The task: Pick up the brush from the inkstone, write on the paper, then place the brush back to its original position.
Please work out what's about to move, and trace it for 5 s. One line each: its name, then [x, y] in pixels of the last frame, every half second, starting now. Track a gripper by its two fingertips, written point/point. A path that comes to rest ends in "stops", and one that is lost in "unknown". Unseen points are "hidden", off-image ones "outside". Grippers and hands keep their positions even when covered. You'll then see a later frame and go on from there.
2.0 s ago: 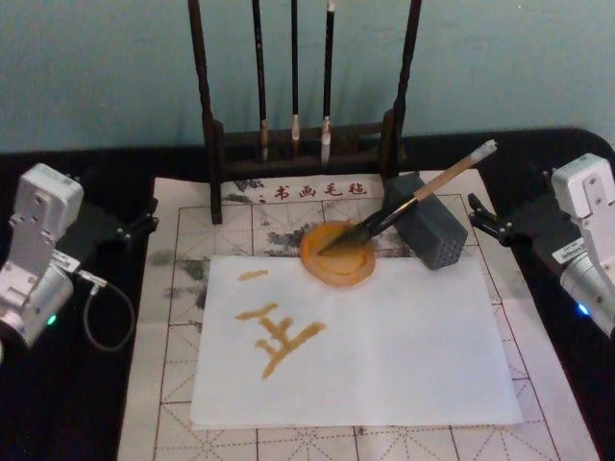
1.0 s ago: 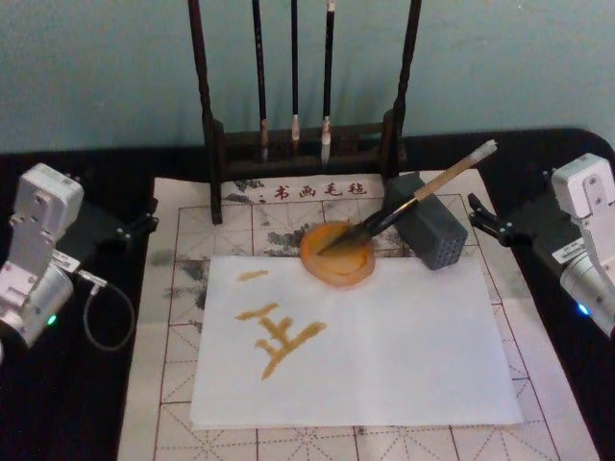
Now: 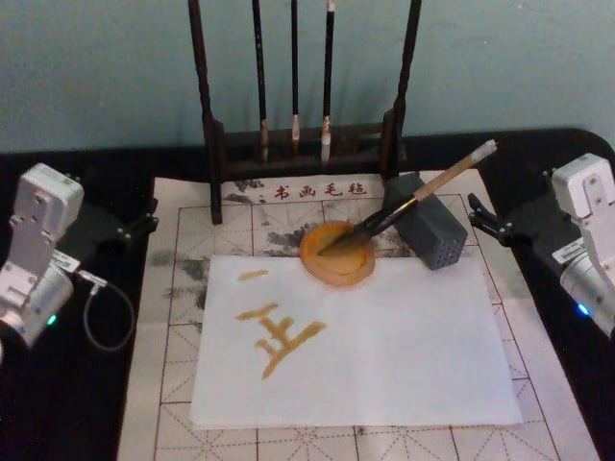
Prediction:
robot's right gripper: [473, 196]/[529, 164] [473, 195]/[529, 164] [466, 192]/[518, 179] [457, 178]/[497, 189] [452, 166]/[481, 192] [440, 158]/[467, 188] [431, 149]/[458, 179] [428, 146]/[454, 176] [427, 147]/[453, 177] [430, 151]/[449, 173] [437, 158]/[444, 167]

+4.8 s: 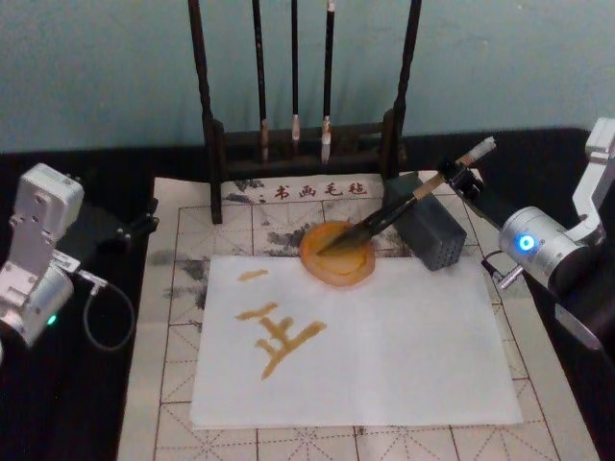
calligraphy brush with wooden handle: [406, 202] [405, 199] [405, 195] [405, 180] [402, 171] [398, 162] [391, 163] [390, 164] [398, 157] [406, 150] [406, 146]
robot's right gripper: [434, 155]/[446, 169] [439, 160]/[444, 166] [439, 158]/[444, 164] [438, 137]/[443, 142] [428, 128]/[434, 130] [415, 116]/[423, 116] [405, 122]/[413, 121] [406, 121]/[414, 121] [413, 118]/[422, 117] [421, 113]/[430, 112] [429, 98]/[437, 97]

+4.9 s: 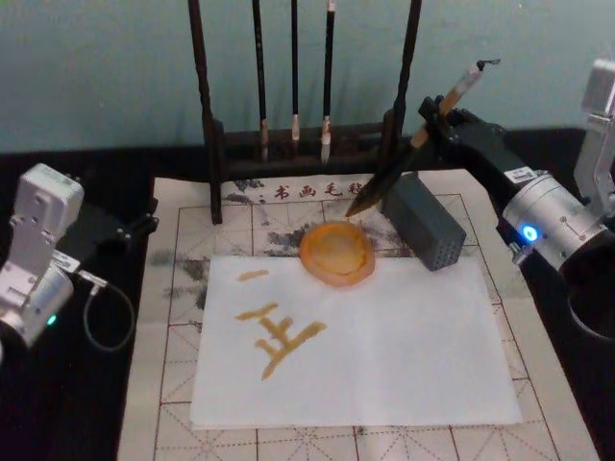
calligraphy brush with wooden handle: [412, 144] [380, 155] [347, 166] [323, 189] [309, 211] [302, 216] [299, 216] [297, 216] [295, 216] [296, 220] [299, 230]
robot's right gripper: [429, 101]/[438, 100] [406, 100]/[414, 99] [360, 117]/[368, 114] [331, 152]/[338, 144] [314, 178]/[320, 169] [306, 184]/[313, 175] [302, 186]/[309, 176] [299, 185]/[306, 176] [297, 186]/[304, 177] [297, 190]/[304, 180] [301, 203]/[308, 193]

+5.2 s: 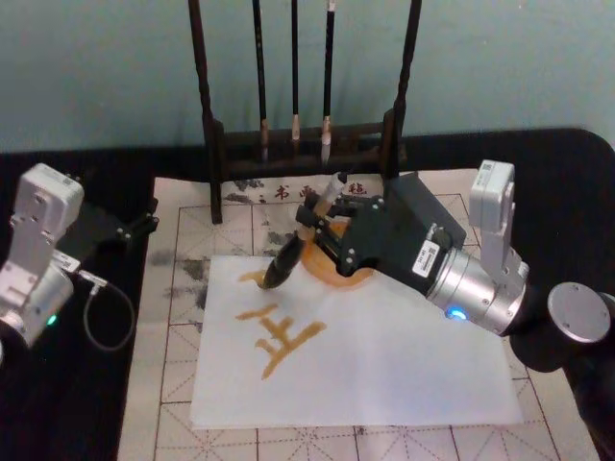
calligraphy brush with wooden handle: [301, 234] [305, 238] [335, 202] [364, 167] [398, 148] [416, 164] [411, 171] [402, 177] [398, 182] [397, 186] [399, 188]
robot's right gripper: [303, 207]/[309, 197] [306, 211]/[313, 201] [313, 202]/[320, 191] [358, 135]/[365, 127] [420, 104]/[427, 102] [441, 121]/[448, 121] [438, 128]/[444, 131] [431, 133]/[436, 137] [427, 141]/[432, 146] [427, 146]/[432, 151] [430, 149]/[435, 154]

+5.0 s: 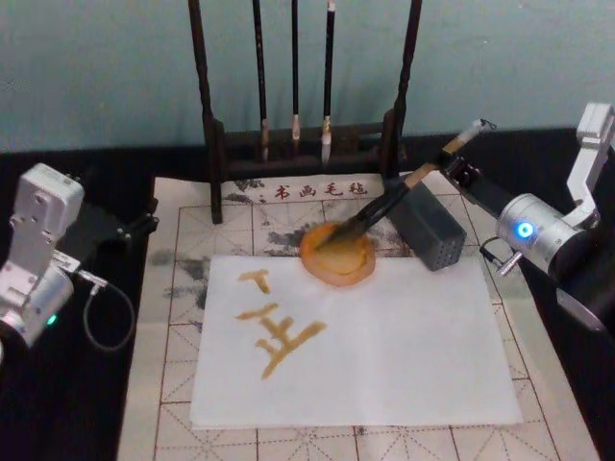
robot's right gripper: [430, 149]/[435, 154] [434, 151]/[439, 157] [435, 153]/[440, 159] [434, 151]/[440, 159] [427, 143]/[445, 165] [425, 140]/[449, 170] [432, 143]/[456, 172] [451, 160]/[479, 181] [428, 198]/[472, 191] [413, 226]/[465, 197] [413, 228]/[464, 198]

